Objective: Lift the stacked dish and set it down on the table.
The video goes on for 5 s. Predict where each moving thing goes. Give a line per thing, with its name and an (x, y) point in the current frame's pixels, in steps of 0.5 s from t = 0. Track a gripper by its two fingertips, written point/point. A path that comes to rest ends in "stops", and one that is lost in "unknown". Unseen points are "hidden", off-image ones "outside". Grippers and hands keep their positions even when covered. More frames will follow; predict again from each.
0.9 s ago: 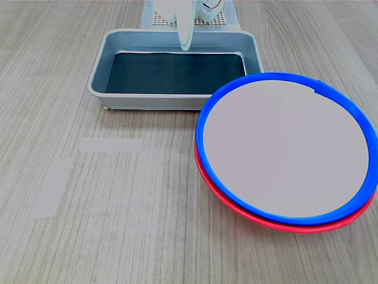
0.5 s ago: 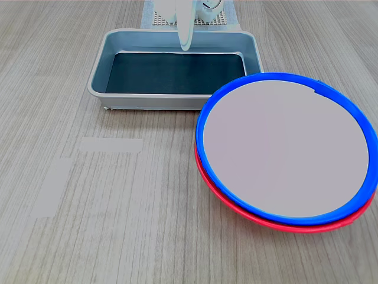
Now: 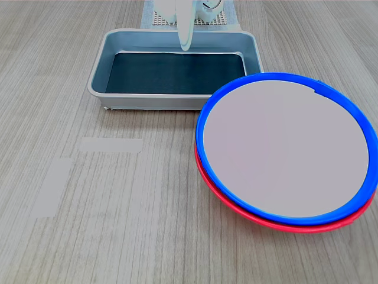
white bowl with blue rim: (287, 149) (287, 149) (287, 149) (288, 149) (289, 150) (288, 150) (288, 150) (289, 150) (298, 149) (232, 146) (147, 142)
white robot gripper: (185, 50)/(184, 45) (185, 50)/(184, 45) outside outside (258, 93)/(278, 94) (256, 94)/(275, 97) (255, 96)/(273, 100) (254, 96)/(270, 101) (256, 90)/(269, 96) (209, 88)/(216, 93) (150, 86)/(150, 90)

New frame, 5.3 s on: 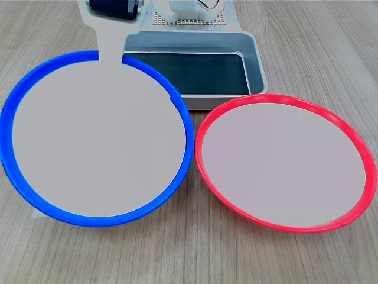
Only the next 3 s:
white bowl with blue rim: (96, 139) (99, 164) stops
white robot gripper: (115, 85)/(110, 88) (116, 106)/(112, 112) (118, 119)/(113, 124) (144, 56)/(145, 53) (188, 21)/(187, 14) (188, 50)/(188, 44) (187, 51)/(186, 46)

